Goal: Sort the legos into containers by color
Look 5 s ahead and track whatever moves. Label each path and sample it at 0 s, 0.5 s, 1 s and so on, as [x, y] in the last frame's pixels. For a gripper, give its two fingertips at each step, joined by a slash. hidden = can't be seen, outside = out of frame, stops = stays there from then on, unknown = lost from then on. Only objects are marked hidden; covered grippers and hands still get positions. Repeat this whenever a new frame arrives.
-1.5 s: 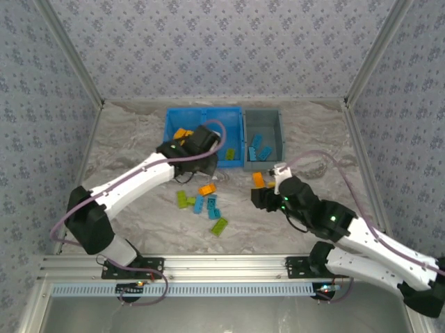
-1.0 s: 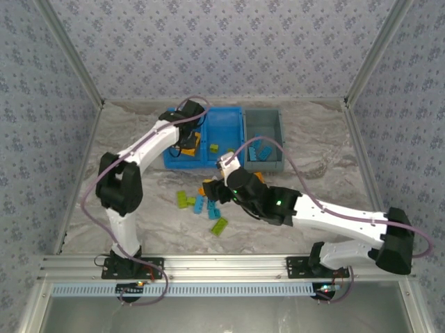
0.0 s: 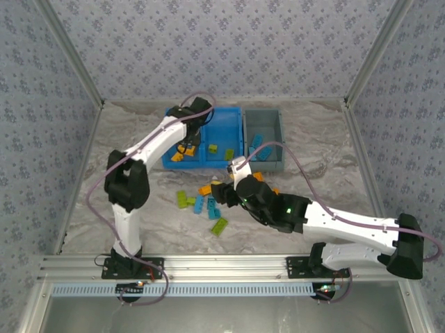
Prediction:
teal rectangular brick: [211, 202] hidden hidden hidden [211, 202] [211, 202] hidden hidden hidden [268, 141] [268, 141]
robot's left gripper: [174, 139]/[189, 140] [182, 147]/[203, 148] [185, 198]/[203, 200] [163, 206]/[181, 204] [161, 207]/[179, 204] [162, 208]/[180, 205] [168, 207]/[186, 205] [205, 195]/[223, 197] [232, 182]/[251, 187] [236, 182]/[256, 189] [236, 182]/[256, 188]
robot's right gripper: [214, 182]/[231, 175] [234, 191]/[251, 186] [244, 194]/[262, 190] [206, 200]/[225, 198] [206, 200]/[222, 201] [209, 198]/[218, 199] [215, 196]/[222, 197] [253, 166]/[260, 168] [265, 131]/[272, 133] [261, 136]/[273, 139] [263, 112]/[277, 116]

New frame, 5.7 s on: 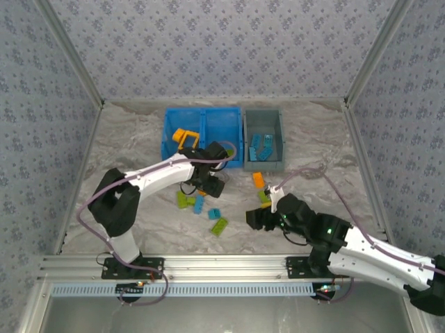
orange curved brick: [207, 189] [207, 189] hidden hidden hidden [188, 155] hidden [188, 155] stops
robot's left gripper: [197, 183]/[215, 192] [198, 186]/[213, 196] [203, 184]/[210, 188] [177, 154]/[186, 156] [180, 153]/[188, 154] [175, 146]/[192, 147] [193, 166]/[212, 169] [202, 199]/[221, 204] [203, 198]/[221, 202] [203, 197]/[222, 201] [183, 186]/[202, 187]
robot's right gripper: [246, 212]/[260, 206] [240, 212]/[254, 206] [240, 211]/[255, 205] [209, 198]/[224, 187] [190, 189]/[208, 178] [206, 184]/[225, 176] [253, 197]/[272, 195] [260, 202]/[277, 202] [256, 199]/[272, 199] [258, 199]/[267, 198] [228, 184]/[235, 183]

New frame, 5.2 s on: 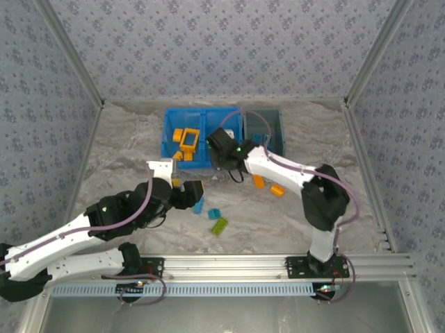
robot's left gripper: [180, 181]/[200, 182] [183, 182]/[203, 183] [189, 185]/[210, 187] [192, 195]/[214, 197] [177, 203]/[196, 198] [237, 191]/[257, 188] [249, 187]/[267, 184] [248, 184]/[261, 182] [241, 191]/[248, 190] [191, 175]/[198, 173] [186, 152]/[191, 149]
robot's right gripper: [218, 160]/[225, 160] [213, 153]/[225, 153] [222, 139]/[236, 140] [250, 186]/[264, 183] [243, 208]/[257, 203] [279, 190]/[294, 189] [287, 190]/[303, 189] [284, 190]/[300, 188] [281, 191]/[298, 188] [231, 205]/[246, 196] [207, 201]/[223, 190]

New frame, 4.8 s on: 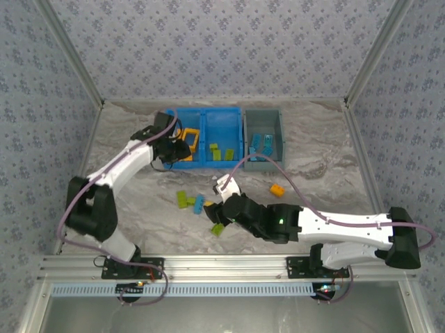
long green brick: [219, 226] [219, 226] [219, 226] [219, 226] [218, 227] hidden hidden hidden hidden [226, 144] [226, 144]
robot's left gripper: [181, 157]/[187, 154] [188, 156]/[197, 151] [175, 150]/[189, 144] [174, 181]/[192, 185] [171, 193]/[189, 197] [173, 193]/[190, 198] [182, 176]/[201, 179] [184, 174]/[202, 175] [184, 175]/[203, 176] [190, 188]/[209, 189] [187, 205]/[206, 207]
robot's right gripper: [208, 203]/[223, 192] [208, 199]/[224, 189] [208, 204]/[225, 196] [212, 224]/[232, 225] [209, 224]/[226, 230] [225, 222]/[230, 224] [225, 160]/[232, 161] [227, 150]/[232, 150] [219, 143]/[231, 144] [221, 136]/[236, 136] [242, 193]/[257, 189]

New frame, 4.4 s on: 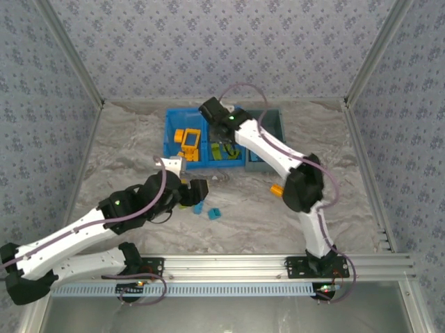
orange rounded brick: [277, 190] [277, 190] [277, 190] [277, 190] hidden hidden hidden hidden hidden [181, 149] [181, 149]
robot's left gripper: [186, 183]/[205, 183] [189, 204]/[208, 206] [201, 199]/[221, 200] [259, 191]/[278, 203] [269, 189]/[288, 202] [272, 187]/[282, 194] [232, 180]/[244, 184] [178, 152]/[190, 152] [174, 142]/[185, 147] [172, 140]/[185, 148] [165, 129]/[191, 133]
robot's right gripper: [216, 135]/[231, 136] [241, 182]/[257, 179] [250, 196]/[266, 193] [284, 188]/[301, 184] [293, 189]/[310, 185] [293, 190]/[310, 186] [264, 194]/[284, 188] [209, 199]/[228, 189] [206, 192]/[225, 183] [207, 194]/[226, 186] [212, 202]/[231, 193]

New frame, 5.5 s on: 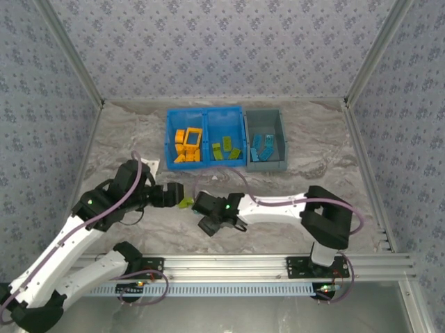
robot's left gripper: [158, 189]/[181, 189] [159, 193]/[181, 193] [164, 196]/[184, 195] [166, 199]/[185, 197] [189, 191]/[207, 189] [222, 174]/[243, 178] [251, 164]/[276, 174] [232, 164]/[258, 172] [163, 196]/[182, 191] [168, 201]/[187, 194] [175, 198]/[189, 193]
robot's right gripper: [208, 224]/[222, 209] [213, 220]/[225, 206] [211, 209]/[221, 199] [219, 210]/[225, 205] [254, 167]/[262, 166] [260, 131]/[267, 132] [258, 125]/[267, 127] [258, 118]/[271, 121] [240, 171]/[254, 168] [214, 221]/[228, 210] [207, 222]/[220, 211]

